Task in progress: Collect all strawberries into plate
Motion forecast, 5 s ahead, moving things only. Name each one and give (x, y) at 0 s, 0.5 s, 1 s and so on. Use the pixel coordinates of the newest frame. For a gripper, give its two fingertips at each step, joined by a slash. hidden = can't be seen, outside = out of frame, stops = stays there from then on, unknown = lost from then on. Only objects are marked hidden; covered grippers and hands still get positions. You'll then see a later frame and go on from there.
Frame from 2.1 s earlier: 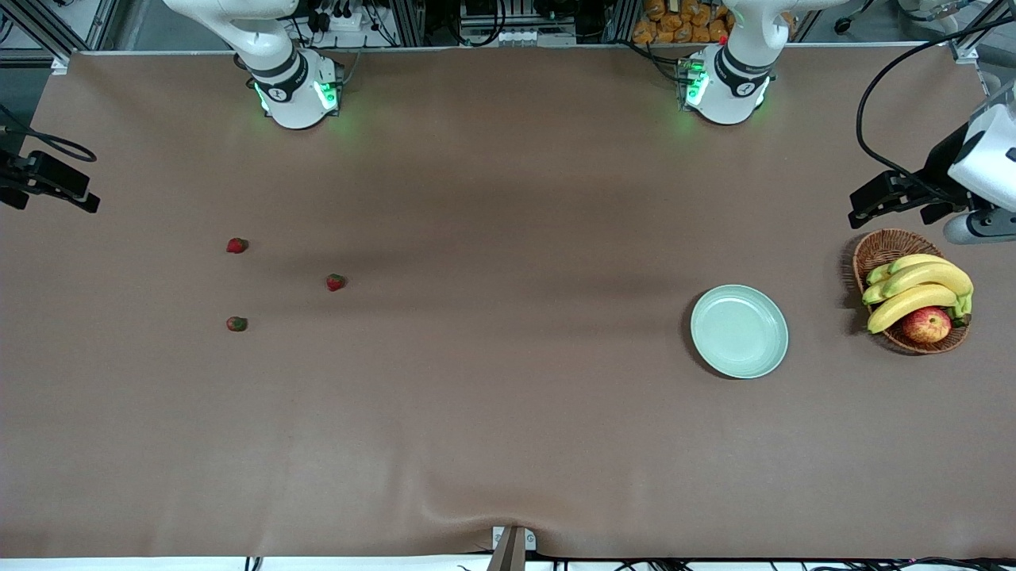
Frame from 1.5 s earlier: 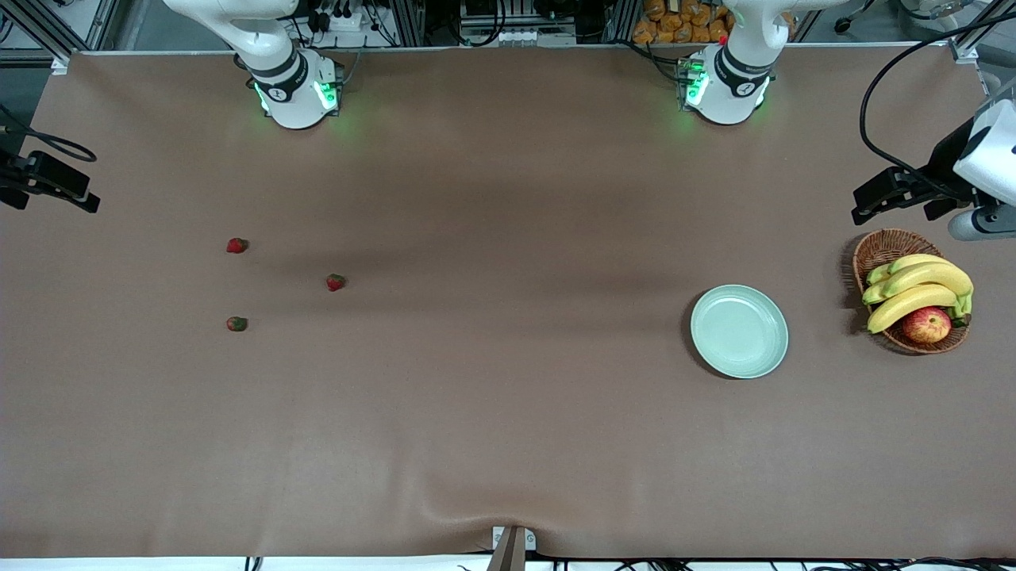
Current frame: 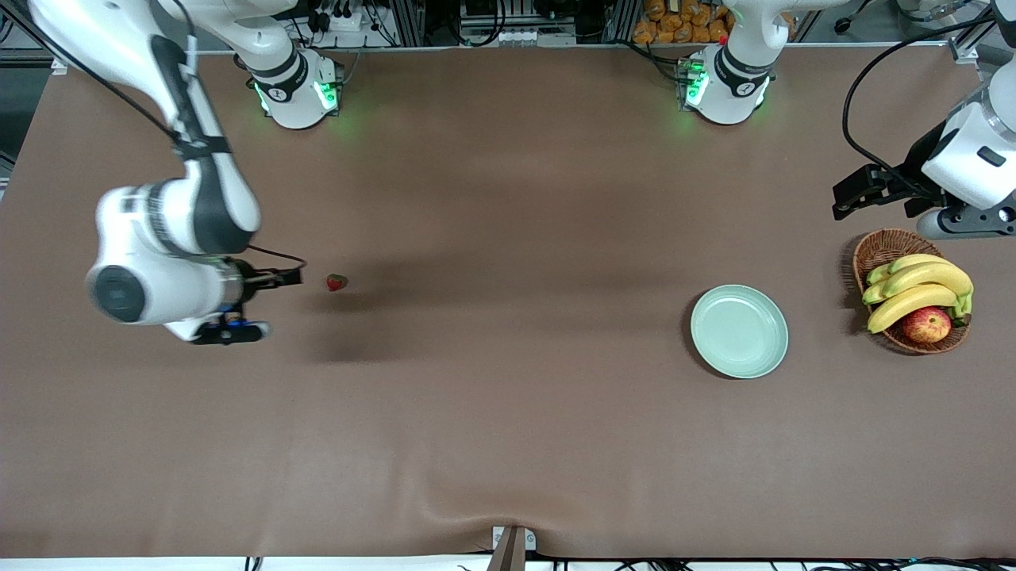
red strawberry: (335, 282) hidden hidden hidden hidden (446, 338) hidden (559, 322) (559, 322) hidden hidden
robot's left gripper: (837, 216)/(903, 213) (834, 217)/(899, 214) (830, 225)/(894, 222) (827, 226)/(890, 223) (825, 229)/(888, 226) (822, 234)/(885, 231) (813, 241)/(874, 239) (729, 292)/(782, 291) (616, 321)/(661, 310) (559, 323)/(593, 314) (540, 326)/(568, 318)
robot's right gripper: (252, 278)/(296, 275) (303, 275)/(343, 277) (309, 278)/(347, 281) (321, 278)/(339, 280) (333, 308)/(347, 308) (432, 336)/(446, 333) (515, 334)/(528, 329) (514, 336)/(549, 326) (390, 341)/(436, 338) (264, 302)/(307, 304) (184, 265)/(224, 269)

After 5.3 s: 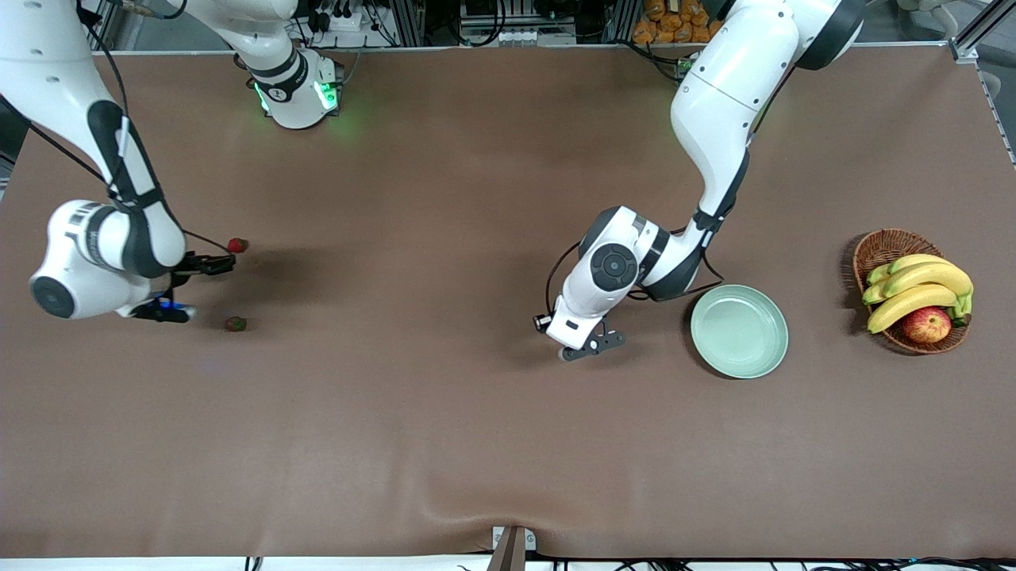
red strawberry: hidden (652, 333) (685, 334) (738, 334) (763, 344) (759, 358) stops
red strawberry: (237, 246) (237, 246) hidden hidden hidden (278, 332) hidden hidden hidden hidden hidden
robot's left gripper: (547, 329)/(565, 324) (612, 346)/(619, 343) (743, 351)/(749, 349) (775, 348)/(781, 346) (763, 346)/(770, 345) (730, 355)/(766, 347) (650, 356)/(690, 340) (606, 361)/(642, 343) (576, 357)/(611, 337) (549, 351)/(582, 329) (512, 340)/(538, 323)
robot's right gripper: (195, 254)/(232, 257) (214, 242)/(250, 244) (221, 239)/(252, 241) (231, 239)/(244, 240) (228, 285)/(242, 283) (299, 338)/(313, 331) (430, 336)/(443, 326) (508, 326)/(518, 315) (514, 333)/(536, 313) (411, 385)/(453, 361) (277, 386)/(321, 370)

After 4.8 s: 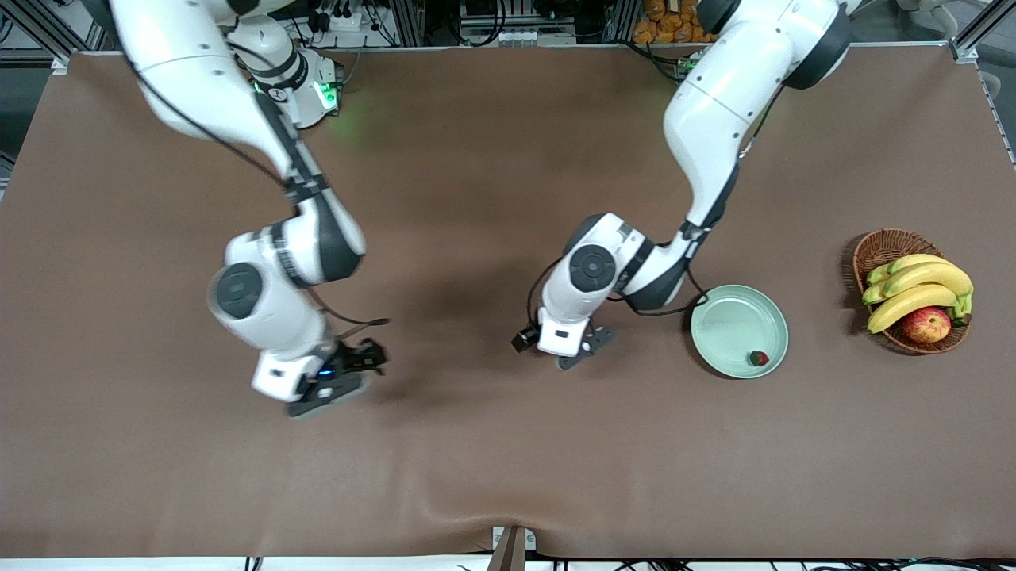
robot's left gripper: (522, 345)/(555, 324) (517, 339)/(534, 327) (549, 354)/(560, 346) (647, 358)/(659, 350) (703, 347)/(716, 340) (732, 347)/(759, 335) (755, 359)/(799, 338) (781, 361)/(828, 339) (783, 359)/(831, 338) (778, 353)/(825, 332) (697, 340)/(740, 320)
robot's right gripper: (332, 393)/(377, 373) (245, 360)/(288, 348) (196, 332)/(238, 322) (197, 326)/(237, 314) (210, 325)/(249, 313) (216, 327)/(251, 316) (224, 329)/(239, 324) (296, 365)/(311, 355) (450, 345)/(461, 333) (513, 328)/(521, 315) (485, 359)/(509, 326)

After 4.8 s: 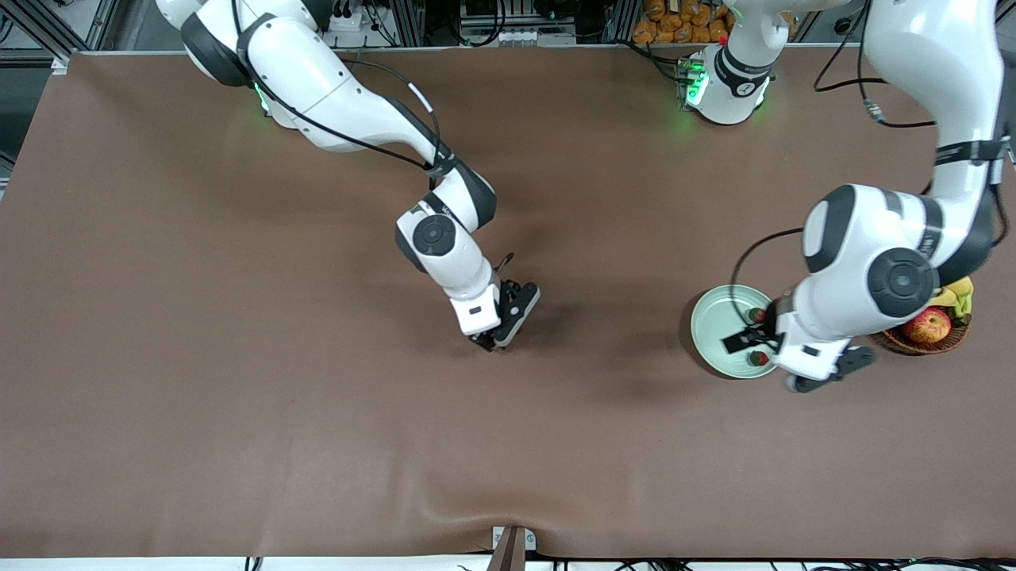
dark red strawberry with green top: hidden (537, 335) (537, 335) hidden hidden hidden hidden (719, 347) stops
robot's left gripper: (733, 345)/(777, 325) (612, 340)/(651, 317) (545, 347)/(574, 326) (529, 346)/(552, 330) (536, 345)/(547, 337) (631, 366)/(643, 356) (727, 354)/(739, 345) (729, 349)/(755, 336) (772, 341)/(820, 323) (815, 288)/(876, 277) (815, 268)/(878, 260)
robot's right gripper: (503, 345)/(519, 320) (407, 386)/(441, 352) (247, 375)/(295, 346) (85, 292)/(146, 277) (64, 227)/(125, 225) (68, 197)/(125, 204) (51, 189)/(111, 197) (37, 190)/(100, 196) (34, 198)/(97, 203) stops

